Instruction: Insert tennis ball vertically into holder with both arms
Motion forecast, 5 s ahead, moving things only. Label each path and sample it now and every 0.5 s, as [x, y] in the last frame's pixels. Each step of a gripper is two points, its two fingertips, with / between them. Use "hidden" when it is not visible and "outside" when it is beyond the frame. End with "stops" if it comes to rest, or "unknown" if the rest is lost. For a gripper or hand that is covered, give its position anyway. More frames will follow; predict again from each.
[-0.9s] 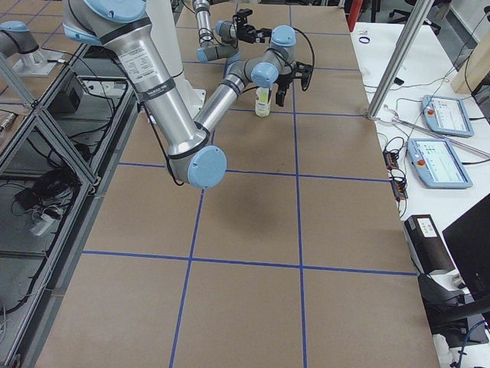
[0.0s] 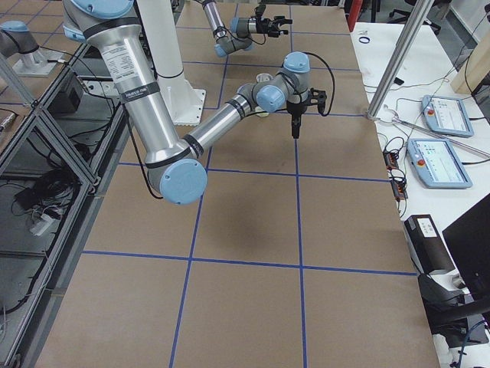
robot's left gripper: [292, 22]/[288, 32] [302, 23]/[296, 33] [318, 18]/[311, 29] [324, 11]/[318, 21] [308, 6]/[305, 13] [292, 7]/[291, 13] [284, 5]/[287, 9] [280, 4]/[285, 8] [280, 3]/[282, 8] outside/[281, 5] outside/[280, 4]
robot's right gripper: [297, 121]/[296, 137] [298, 123]/[297, 139] [299, 125]/[298, 141] [305, 136]/[305, 153] [306, 156]/[308, 174] [303, 180]/[306, 200] [300, 198]/[304, 220] [297, 209]/[300, 233] stops

